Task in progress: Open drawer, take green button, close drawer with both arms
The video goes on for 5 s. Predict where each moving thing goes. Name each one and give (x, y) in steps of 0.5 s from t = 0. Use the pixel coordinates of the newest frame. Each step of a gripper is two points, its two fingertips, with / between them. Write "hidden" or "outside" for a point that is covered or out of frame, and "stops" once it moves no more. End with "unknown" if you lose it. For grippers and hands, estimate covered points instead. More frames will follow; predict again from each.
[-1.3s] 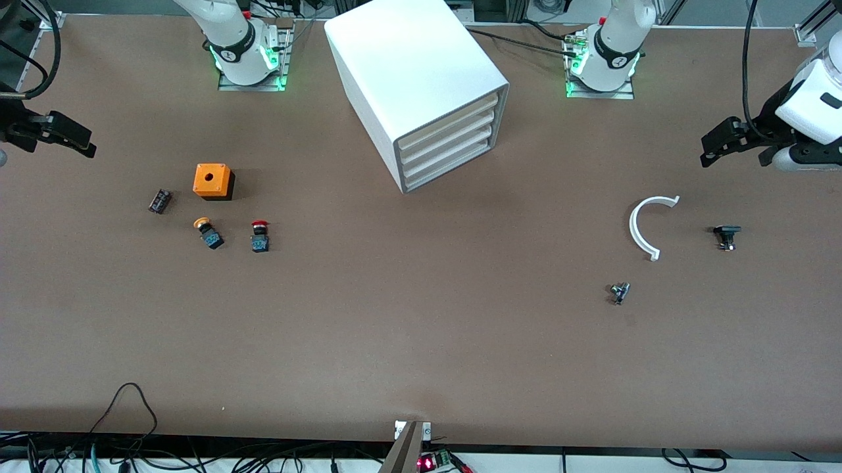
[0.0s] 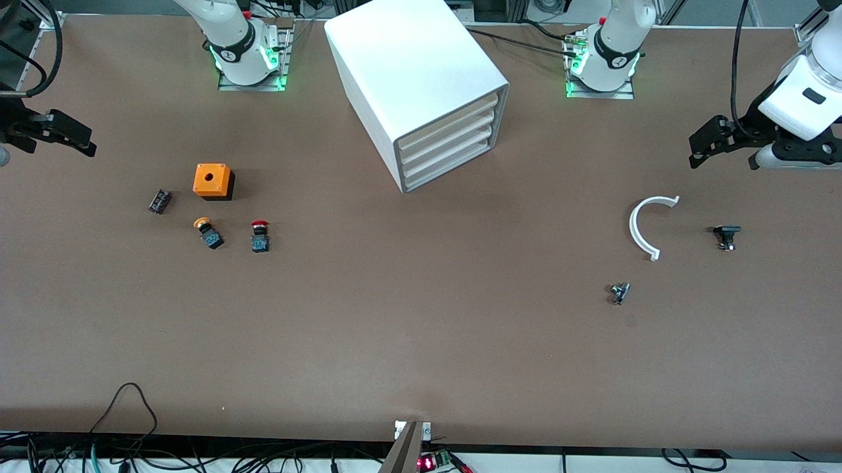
white bottom drawer: (425, 134) (425, 134) (425, 134) (425, 134) (425, 134) (425, 134) (435, 145) (445, 158) (457, 173) (466, 185) (466, 185)
green button: hidden hidden hidden hidden hidden hidden hidden (445, 157) (455, 174) (463, 188) (463, 188)
robot's left gripper: (693, 164)/(748, 165) (667, 174)/(716, 176) (564, 183)/(595, 185) (485, 173)/(508, 175) (468, 156)/(488, 161) (454, 143)/(473, 147) (454, 140)/(463, 143) (482, 184)/(488, 186) (503, 216)/(517, 220) (597, 231)/(627, 245) (706, 172)/(755, 189)
robot's right gripper: (37, 149)/(92, 153) (49, 157)/(103, 159) (80, 170)/(131, 171) (124, 200)/(172, 197) (158, 210)/(204, 204) (175, 213)/(220, 206) (183, 213)/(227, 205) (197, 213)/(240, 205) (254, 222)/(298, 206) (324, 218)/(357, 188) (397, 220)/(414, 181)

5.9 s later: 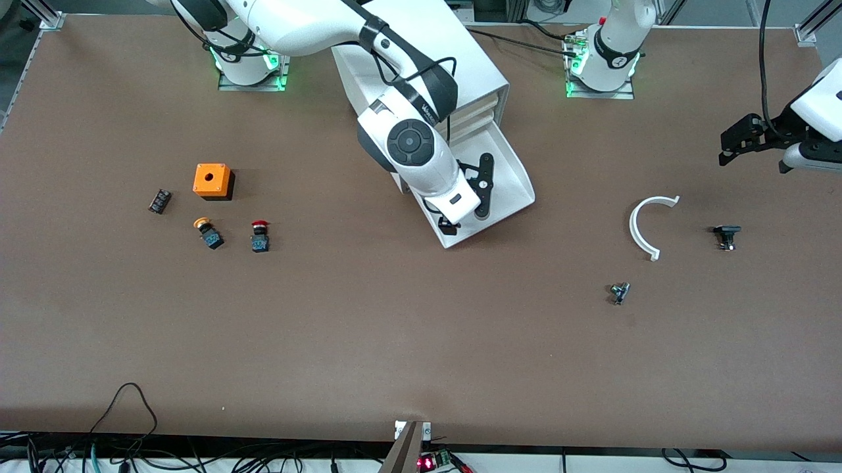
robot's left gripper: (723, 161)/(778, 168) (725, 163)/(780, 170) (724, 167)/(779, 174) (724, 168)/(779, 175) (724, 168)/(779, 175) (724, 168)/(780, 175) (724, 168)/(780, 175) (725, 168)/(781, 175) (718, 170)/(773, 177) (630, 212)/(678, 210) (552, 251)/(590, 243)
robot's right gripper: (456, 225)/(460, 188) (466, 210)/(466, 174) (462, 206)/(459, 170) (464, 202)/(461, 168) (467, 204)/(463, 171) (467, 202)/(463, 174) (466, 197)/(464, 182) (471, 200)/(469, 184) (464, 207)/(463, 190) (384, 248)/(391, 229) (307, 255)/(322, 242)

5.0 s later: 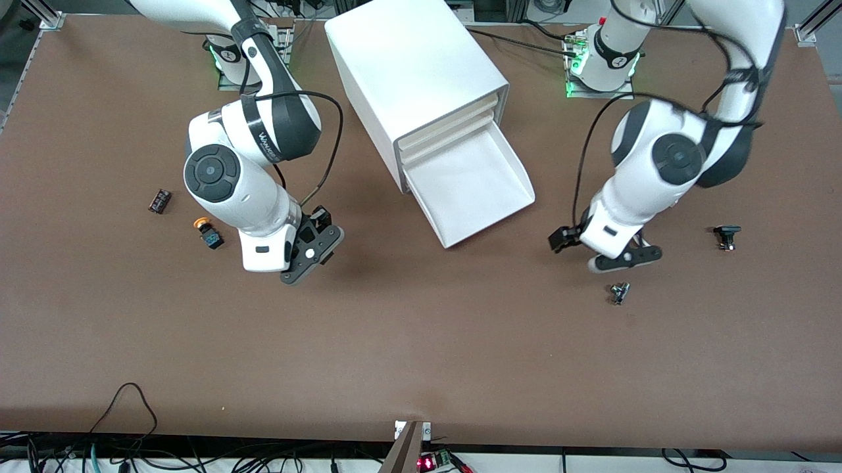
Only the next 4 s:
white bottom drawer: (466, 185) (461, 179) (456, 172) (437, 148) (427, 136) stops
robot's left gripper: (555, 249)/(594, 241) (514, 264)/(546, 255) (488, 237)/(521, 231) (458, 191)/(491, 191) (442, 168)/(475, 172) (517, 228)/(555, 229) (644, 202)/(694, 213) (696, 177)/(751, 187) (697, 167)/(754, 177)
robot's right gripper: (308, 257)/(323, 243) (290, 237)/(309, 235) (295, 236)/(312, 237) (307, 238)/(323, 239) (293, 242)/(327, 246) (253, 234)/(294, 241) (181, 214)/(226, 229) (101, 199)/(148, 211) (78, 185)/(127, 193)

